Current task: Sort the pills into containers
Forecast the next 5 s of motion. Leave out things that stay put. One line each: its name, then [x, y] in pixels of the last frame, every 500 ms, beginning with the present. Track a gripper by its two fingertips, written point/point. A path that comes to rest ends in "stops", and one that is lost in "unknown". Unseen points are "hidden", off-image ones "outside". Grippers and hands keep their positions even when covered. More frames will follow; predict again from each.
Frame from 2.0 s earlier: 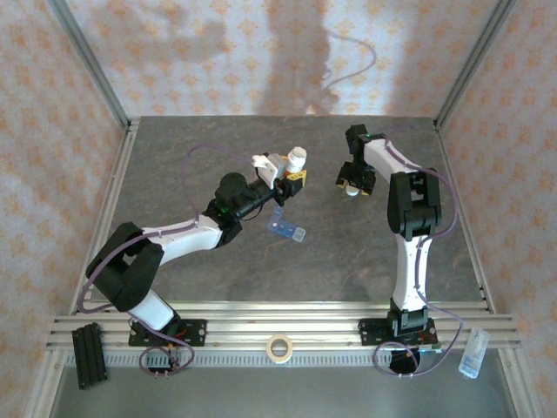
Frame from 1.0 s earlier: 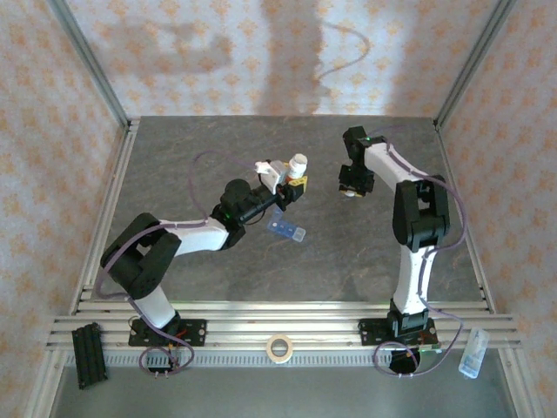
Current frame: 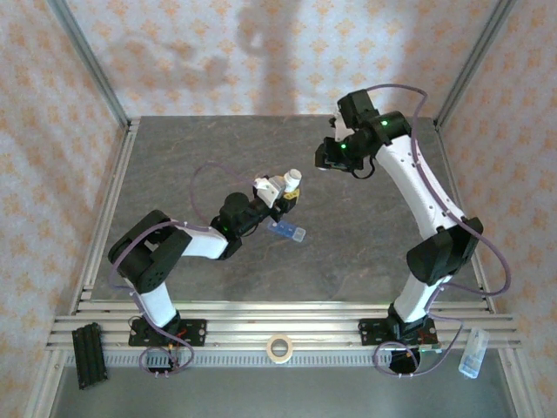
white pill bottle with orange label: [291, 182] [292, 184] [293, 185] [294, 187] [295, 189] [297, 189] stops
white bottle cap: [323, 165] [312, 171] [301, 177] [300, 179] [301, 180] stops
robot's left gripper: [288, 180]/[297, 189] [289, 183]/[298, 192] [291, 182]/[300, 191] [292, 183]/[301, 193] [293, 184]/[302, 194] [295, 184]/[304, 194] [296, 184]/[305, 194] stops
robot's right gripper: [319, 165]/[329, 166] [304, 177]/[313, 177] [299, 183]/[308, 182] [298, 182]/[307, 182] [297, 183]/[306, 183] [290, 183]/[307, 186] [287, 162]/[313, 171] [312, 141]/[333, 143] [300, 168]/[321, 163] [297, 176]/[317, 170] [299, 182]/[313, 178]

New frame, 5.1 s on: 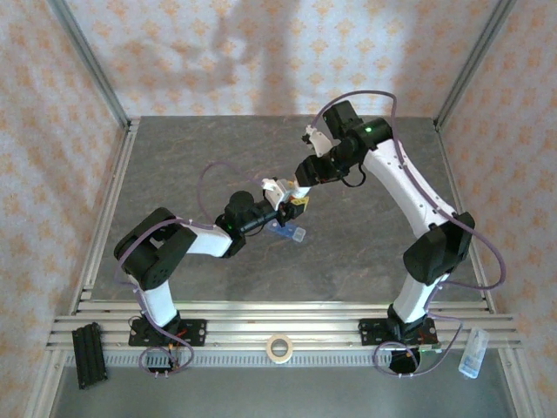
robot's right gripper: [299, 183]/[311, 180] [299, 184]/[308, 186] [294, 174]/[314, 180] [306, 150]/[331, 157] [305, 164]/[325, 161] [299, 172]/[317, 168] [301, 180]/[313, 177] [297, 183]/[307, 183] [291, 177]/[315, 183] [310, 164]/[335, 168] [303, 166]/[322, 162]

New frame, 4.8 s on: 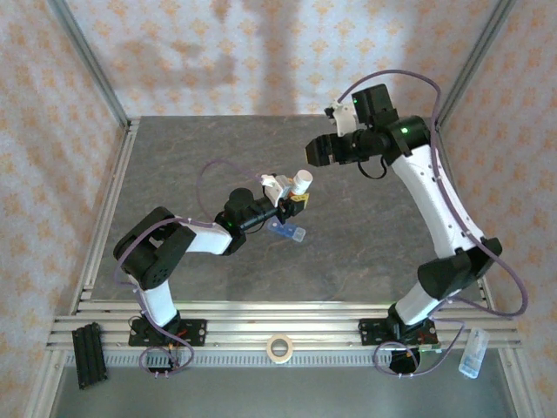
robot's right gripper: [308, 157]/[328, 153] [299, 174]/[316, 169] [300, 179]/[316, 174] [302, 179]/[311, 178] [301, 177]/[311, 180] [303, 145]/[325, 155] [310, 143]/[334, 142] [295, 165]/[316, 159] [294, 168]/[313, 162] [294, 171]/[305, 168] [295, 169]/[307, 171]

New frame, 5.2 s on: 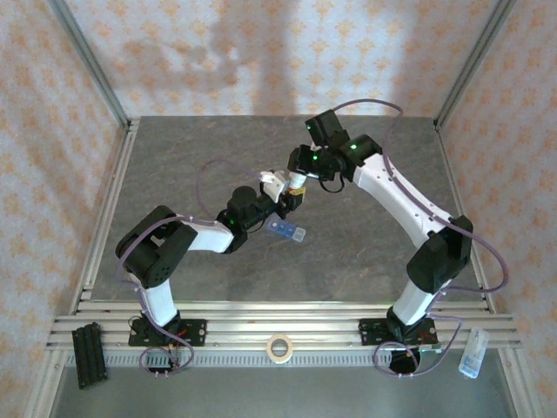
white pill bottle with orange label: [297, 180] [292, 175] [291, 173] [293, 175] [293, 176] [292, 174] [291, 171] [293, 172] [294, 172] [294, 172] [291, 179]
white bottle cap: [299, 172] [295, 168] [293, 165] [295, 167] [296, 168] [294, 166] [292, 163] [296, 165] hidden [297, 165] hidden
robot's right gripper: [293, 165]/[308, 169] [302, 128]/[326, 138] [299, 154]/[321, 150] [290, 165]/[309, 160] [292, 167]/[303, 164] [290, 167]/[302, 170] [297, 140]/[320, 149] [296, 157]/[318, 153] [291, 166]/[310, 160] [293, 167]/[303, 165] [290, 173]/[301, 175]

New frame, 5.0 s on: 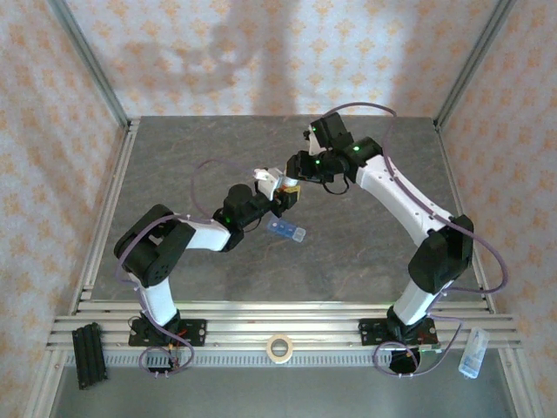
robot's left gripper: [290, 179]/[299, 187] [291, 173]/[301, 181] [301, 174]/[308, 183] [304, 176]/[310, 185] [304, 176]/[310, 186] [299, 180]/[307, 188] [295, 177]/[304, 185] [295, 170]/[303, 178] [301, 173]/[307, 181] stops
robot's right gripper: [290, 173]/[301, 175] [294, 155]/[318, 159] [303, 161]/[326, 156] [295, 163]/[316, 157] [298, 169]/[313, 164] [297, 171]/[308, 171] [293, 168]/[310, 172] [299, 150]/[323, 149] [291, 159]/[312, 156] [294, 165]/[307, 163] [296, 165]/[306, 166]

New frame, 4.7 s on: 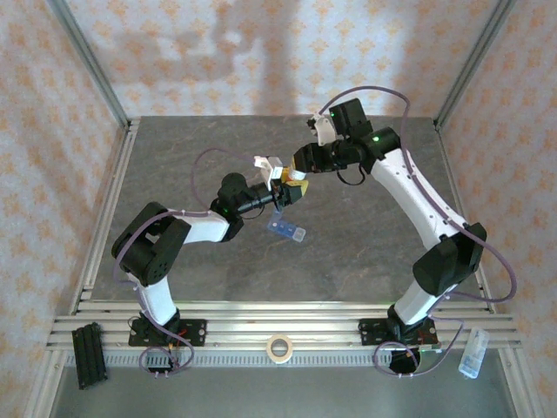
white pill bottle with orange label: [297, 171] [297, 172] [327, 170] [336, 180] [340, 187] stops
robot's left gripper: [301, 173]/[307, 181] [294, 173]/[304, 184] [265, 166]/[290, 182] [254, 158]/[282, 170] [254, 155]/[283, 167] [253, 156]/[281, 169] [254, 164]/[281, 178] [254, 173]/[279, 188] [253, 182]/[278, 197] [260, 186]/[271, 193] [272, 186]/[274, 187]
robot's right gripper: [295, 165]/[304, 164] [299, 166]/[309, 167] [330, 162]/[339, 164] [336, 169]/[345, 171] [336, 180]/[349, 183] [331, 174]/[356, 180] [311, 187]/[337, 190] [299, 221]/[324, 220] [299, 226]/[322, 226] stops

